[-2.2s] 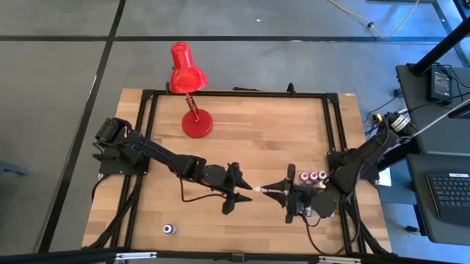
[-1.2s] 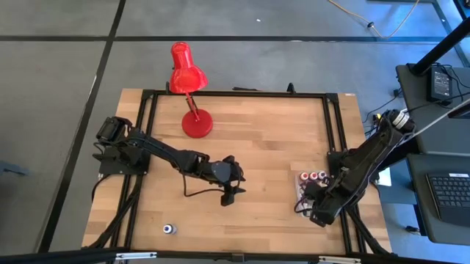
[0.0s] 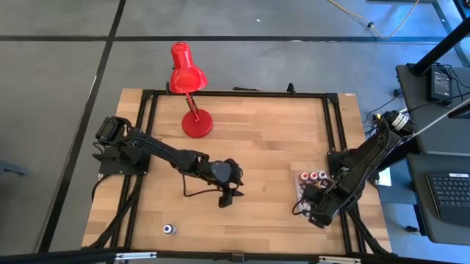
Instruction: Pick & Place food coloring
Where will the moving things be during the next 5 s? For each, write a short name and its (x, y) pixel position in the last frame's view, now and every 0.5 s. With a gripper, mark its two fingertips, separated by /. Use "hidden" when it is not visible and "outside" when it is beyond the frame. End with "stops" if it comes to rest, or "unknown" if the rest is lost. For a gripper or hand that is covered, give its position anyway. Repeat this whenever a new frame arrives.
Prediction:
dark blue food coloring bottle: (170, 230) (170, 230) hidden hidden hidden hidden hidden hidden hidden (257, 171) hidden
robot's left gripper: (244, 185)/(244, 194) (202, 185)/(207, 193) (175, 207)/(184, 213) (161, 223)/(171, 227) (163, 222)/(173, 226) (164, 228)/(174, 232) (165, 228)/(174, 232) (166, 229)/(172, 231) (200, 202)/(205, 206) (248, 166)/(250, 171) (252, 148)/(254, 154)
robot's right gripper: (313, 210)/(315, 204) (307, 205)/(309, 198) (298, 197)/(300, 191) (293, 196)/(295, 189) stops

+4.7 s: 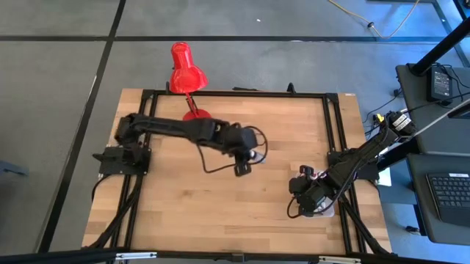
dark blue food coloring bottle: (258, 157) hidden hidden hidden hidden hidden (250, 164) stops
robot's left gripper: (250, 152)/(251, 157) (254, 150)/(256, 156) (251, 155)/(252, 160) (250, 156)/(251, 162) (250, 157)/(252, 166) (248, 156)/(251, 166) (243, 168)/(243, 179) (237, 183)/(235, 194) (226, 177)/(223, 188) stops
robot's right gripper: (293, 197)/(294, 190) (293, 197)/(294, 190) (292, 198)/(292, 190) (291, 198)/(292, 191) (291, 198)/(292, 191) (291, 198)/(292, 191) (291, 198)/(291, 191) (286, 195)/(287, 188) (272, 191)/(273, 179) (268, 182)/(269, 167) (262, 173)/(263, 158)

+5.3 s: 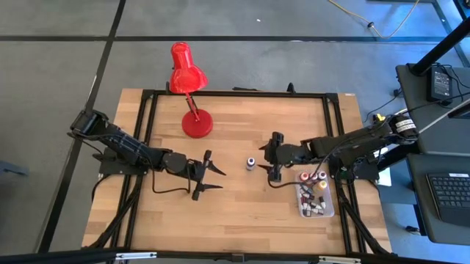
dark blue food coloring bottle: (250, 164) (250, 164) (250, 164) (254, 168) (283, 186) hidden hidden hidden hidden hidden hidden
robot's right gripper: (258, 166)/(259, 151) (250, 167)/(250, 153) (249, 166)/(249, 156) (248, 164)/(248, 159) (284, 187)/(284, 182) (307, 187)/(309, 181) (305, 185)/(307, 180) (303, 191)/(305, 186) (307, 184)/(309, 179) (307, 183)/(309, 178) (307, 187)/(308, 181)

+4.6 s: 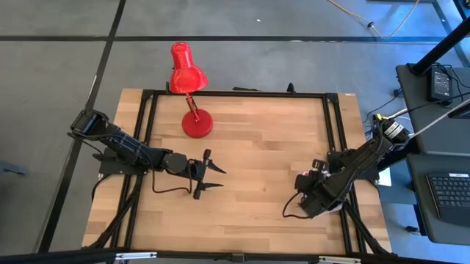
robot's right gripper: (308, 183)/(309, 178) (306, 189)/(307, 183) (305, 183)/(307, 177) (302, 181)/(304, 176) (302, 184)/(305, 179) (308, 185)/(310, 179) (314, 181)/(317, 175) (320, 178)/(324, 172) (323, 178)/(326, 172) (320, 176)/(325, 167) (300, 180)/(302, 168)

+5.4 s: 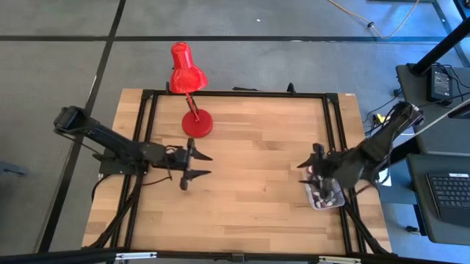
robot's left gripper: (214, 160)/(213, 172) (199, 151)/(198, 162) (195, 139)/(194, 149) (191, 131)/(189, 140) (182, 128)/(180, 138) stops
robot's right gripper: (299, 183)/(297, 170) (302, 167)/(301, 155) (312, 155)/(310, 143) (320, 150)/(318, 139) (316, 150)/(315, 137) (307, 153)/(306, 141) (298, 155)/(299, 144) (296, 153)/(297, 142) (295, 148)/(297, 137) stops

